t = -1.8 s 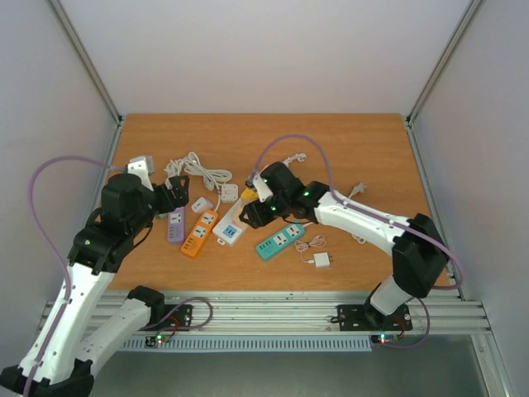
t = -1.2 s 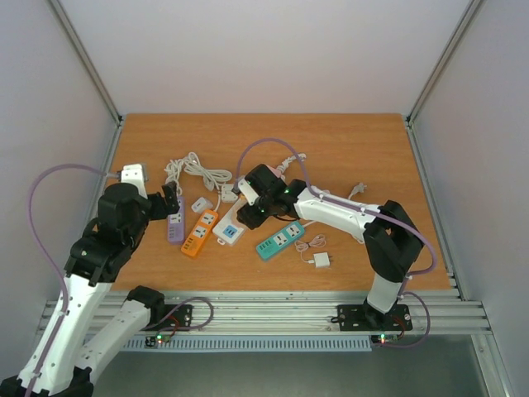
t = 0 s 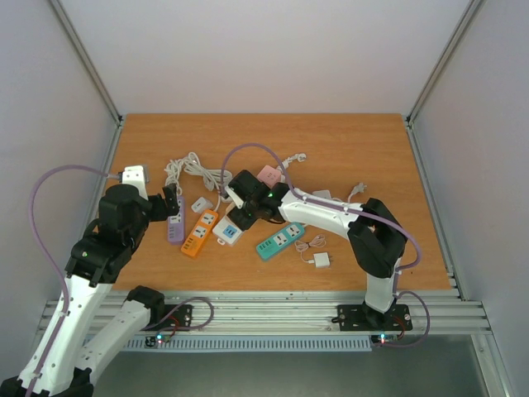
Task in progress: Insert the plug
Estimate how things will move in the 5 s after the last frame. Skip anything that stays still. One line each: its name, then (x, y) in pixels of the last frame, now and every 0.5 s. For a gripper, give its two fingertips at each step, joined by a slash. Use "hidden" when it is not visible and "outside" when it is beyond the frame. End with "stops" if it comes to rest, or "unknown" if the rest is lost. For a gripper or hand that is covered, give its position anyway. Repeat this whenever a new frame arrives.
long white power strip: (250, 209) (250, 210) (258, 204) (266, 198) (273, 193) stops
peach cube adapter: hidden (239, 215) hidden hidden hidden hidden (260, 198) (260, 198) (260, 198) (260, 198) hidden
pink cube adapter: (269, 178) (269, 178) (278, 174) (287, 170) (294, 166) stops
white cube adapter with picture: (322, 202) (322, 202) (322, 202) (322, 202) (322, 202) (322, 202) (322, 202) (322, 202) (322, 202) (318, 193) (276, 194)
robot's left gripper: (138, 190)/(174, 187) (138, 190)/(174, 187) (138, 190)/(174, 187) (138, 190)/(174, 188) (138, 190)/(174, 188) (138, 190)/(174, 188) (141, 190)/(177, 188) (150, 190)/(184, 190) (151, 189)/(185, 190) (157, 189)/(190, 190) (183, 190)/(209, 190)
robot's right gripper: (235, 222)/(241, 204) (237, 223)/(244, 206) (239, 226)/(244, 208) (245, 218)/(251, 201) (257, 208)/(265, 192) (256, 208)/(265, 192) (262, 192)/(283, 170) (314, 194)/(342, 186) (312, 204)/(330, 197) (308, 195)/(325, 188) (266, 196)/(277, 184)

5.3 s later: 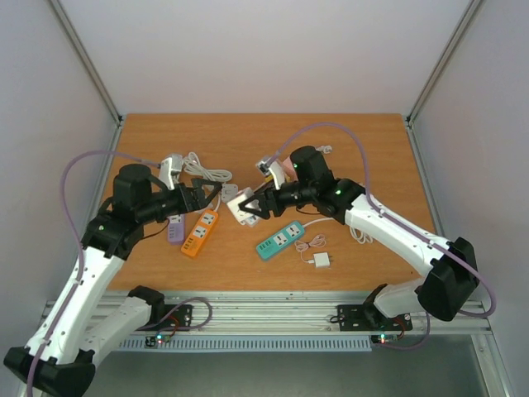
white cube adapter with picture: (242, 205) (232, 205) (228, 164) (226, 155) (224, 149) (233, 152) (237, 160) hidden (295, 203) (289, 220) (284, 230)
robot's left gripper: (200, 191)/(220, 187) (213, 192)/(229, 187) (214, 170)/(223, 171) (223, 158)/(223, 159) (226, 155)/(227, 157) (225, 144)/(236, 159) (233, 154)/(242, 175) (239, 162)/(247, 186) (218, 137)/(243, 162) (176, 157)/(209, 163) (156, 182)/(191, 188)
robot's right gripper: (242, 212)/(248, 195) (234, 214)/(237, 196) (230, 174)/(233, 159) (228, 158)/(228, 148) (229, 160)/(233, 148) (244, 169)/(264, 152) (229, 180)/(251, 159) (234, 177)/(248, 163) (277, 192)/(293, 181) (281, 227)/(294, 213) (275, 235)/(286, 222)

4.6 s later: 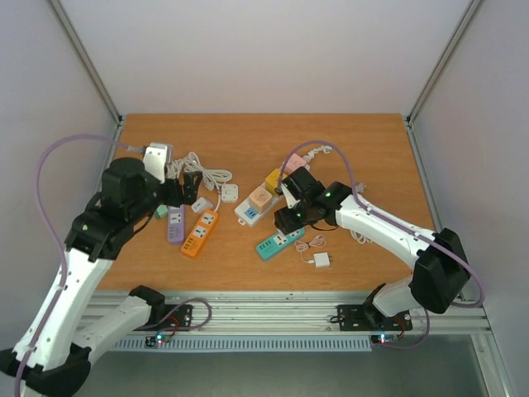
white cube adapter with picture: (287, 226) (283, 232) (282, 233) (279, 227) (275, 220) stops
teal power strip: (280, 241) (280, 241) (280, 239) (277, 231) (274, 222) stops
robot's left gripper: (166, 169)/(200, 176) (156, 182)/(191, 189) stops
robot's right gripper: (278, 228)/(289, 214) (274, 238)/(284, 224) (275, 241)/(285, 227) (271, 231)/(282, 217) (267, 224)/(278, 211) (268, 225)/(279, 211) (267, 223)/(278, 210) (272, 229)/(289, 209) (275, 228)/(286, 214) stops

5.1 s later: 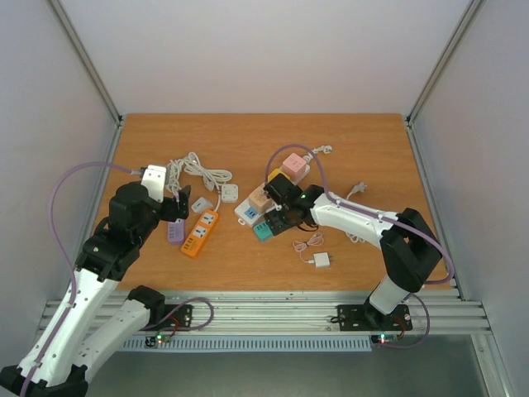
white charger with pink cable: (322, 260) (322, 260) (322, 260) (322, 260) (321, 259) (321, 256) (307, 208) (269, 187) (254, 183) (256, 181) (269, 182)
robot's left gripper: (153, 181)/(188, 189) (153, 181)/(189, 189) (154, 182)/(190, 190) (154, 182)/(190, 190) (154, 182)/(190, 190) (158, 182)/(193, 191) (193, 180)/(219, 188) (238, 191)/(258, 196) (247, 188)/(261, 191) (250, 187)/(256, 189) (261, 187)/(266, 193)
robot's right gripper: (272, 229)/(286, 212) (290, 217)/(314, 203) (315, 251)/(335, 245) (313, 257)/(331, 253) (312, 258)/(328, 254) (314, 252)/(326, 249) (307, 205)/(319, 206) (267, 183)/(276, 189) (252, 179)/(259, 188) (252, 177)/(261, 188) (264, 188)/(283, 183)

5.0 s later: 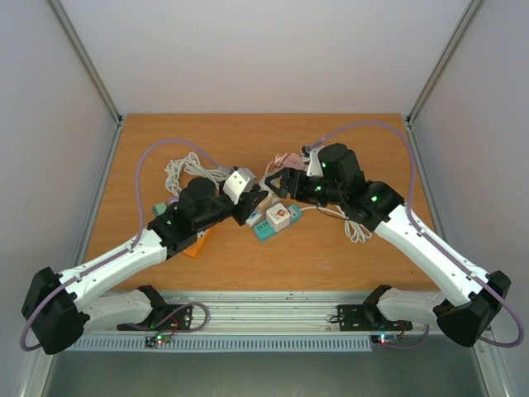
white charger with pink cable: (269, 182) (295, 195) (309, 195) (307, 190) (305, 191) (298, 183) (288, 173) (283, 173) (283, 182) (282, 183) (281, 186)
robot's left gripper: (262, 187)/(267, 193) (262, 190)/(266, 197) (255, 188)/(266, 199) (254, 192)/(266, 202) (253, 191)/(266, 202) (246, 186)/(265, 200) (240, 183)/(265, 199) (246, 178)/(269, 196) (272, 170)/(288, 195) (284, 172)/(295, 199) (288, 178)/(293, 192)
robot's right gripper: (264, 189)/(284, 182) (276, 198)/(296, 185) (299, 195)/(316, 191) (297, 192)/(307, 188) (299, 192)/(302, 191) (302, 182)/(302, 182) (293, 166)/(293, 166) (286, 173)/(286, 173) (289, 181)/(289, 181) stops

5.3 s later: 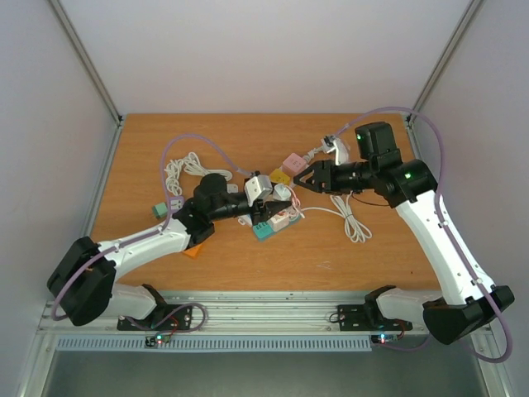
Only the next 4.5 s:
white charger with pink cable: (282, 193) (283, 205) (282, 206) (289, 175) (291, 154) stops
robot's left gripper: (286, 188)/(291, 202) (286, 199)/(289, 214) (285, 201)/(288, 216) (245, 157)/(272, 178) (186, 154)/(222, 159) (169, 164)/(205, 169) (169, 167)/(204, 169) stops
robot's right gripper: (293, 185)/(303, 180) (278, 204)/(290, 195) (276, 207)/(281, 203) (292, 177)/(300, 176) (293, 150)/(301, 152) (292, 153)/(300, 155) stops

